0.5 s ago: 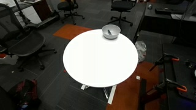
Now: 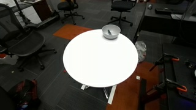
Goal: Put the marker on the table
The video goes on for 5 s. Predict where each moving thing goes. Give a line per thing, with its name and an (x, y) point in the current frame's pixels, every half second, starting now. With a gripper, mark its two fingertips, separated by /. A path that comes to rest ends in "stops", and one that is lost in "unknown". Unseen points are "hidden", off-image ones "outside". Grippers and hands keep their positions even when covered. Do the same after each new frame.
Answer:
gripper: outside outside outside (143, 5)/(132, 8) (133, 11)/(122, 14) (127, 16)/(116, 18) (122, 21)/(112, 23) (119, 25)/(109, 27) (116, 27)/(108, 29) (115, 29)/(106, 31) (114, 31)/(106, 33)

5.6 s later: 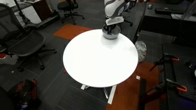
teal marker: (110, 33) (110, 32) (112, 25) (119, 30) (126, 35) (131, 40) (128, 44) (125, 47) (123, 50) (123, 52) (122, 53)
gripper: (111, 33)/(108, 33) (110, 31)/(108, 31) (109, 23)/(108, 23) (116, 21)/(115, 22) (125, 28)/(123, 30) (125, 37)/(124, 39) (123, 44)/(122, 45) (120, 46)/(119, 48) (120, 47)/(117, 50) (120, 42)/(114, 48) (121, 33)/(114, 39)

